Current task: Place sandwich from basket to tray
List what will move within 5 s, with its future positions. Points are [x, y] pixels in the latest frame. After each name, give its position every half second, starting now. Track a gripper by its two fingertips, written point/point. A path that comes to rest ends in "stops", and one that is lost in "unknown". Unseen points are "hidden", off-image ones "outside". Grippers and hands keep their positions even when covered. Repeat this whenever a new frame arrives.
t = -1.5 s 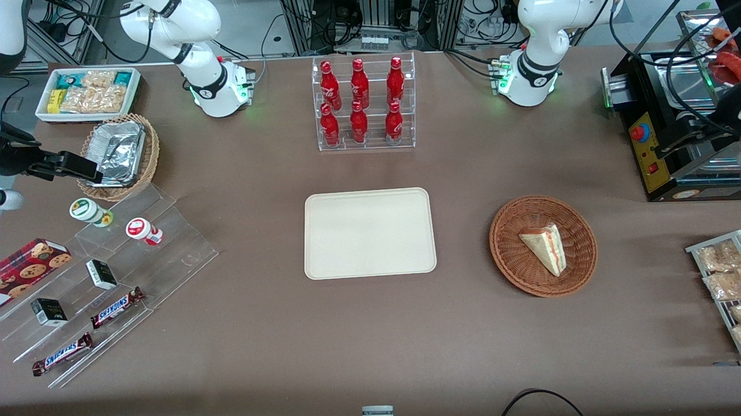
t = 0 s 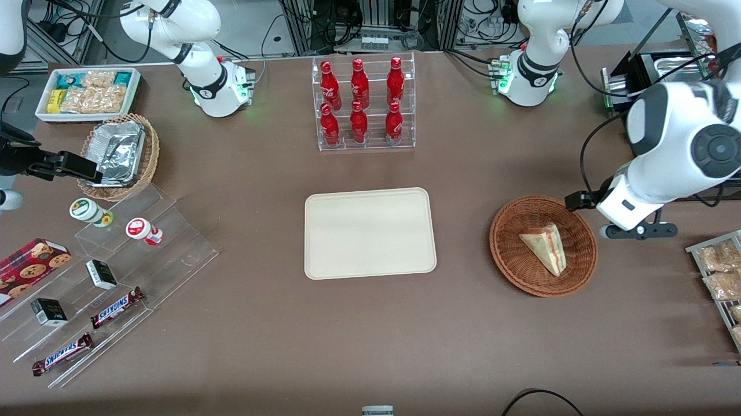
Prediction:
triangular sandwich: [546, 247] [546, 247] [546, 247] [546, 247] [546, 247] [546, 247] [546, 247] [538, 245] [496, 244] [438, 241] [391, 235]
gripper: [571, 208]/[610, 207] [560, 221]/[595, 213] [557, 232]/[583, 213] [552, 239]/[574, 218] [542, 244]/[563, 224] [538, 249]/[558, 229] [539, 243]/[550, 233] [545, 235]/[552, 231] [494, 230]/[500, 229] [439, 227]/[445, 226] [384, 216]/[390, 215]

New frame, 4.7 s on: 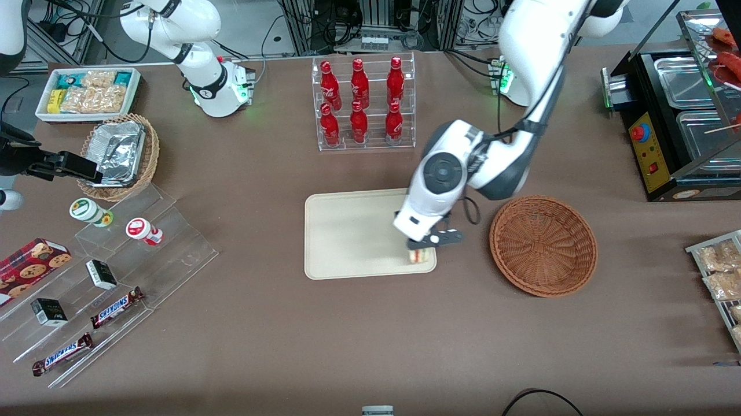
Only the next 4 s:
triangular sandwich: [416, 239] [378, 232] stops
gripper: [416, 223]/[422, 222] [374, 217]/[379, 216] [370, 221]/[375, 219] [367, 222]/[379, 219] [353, 224]/[385, 214] [389, 229]/[424, 221] [461, 234]/[501, 229] [538, 207]/[580, 208] [593, 169]/[638, 169]

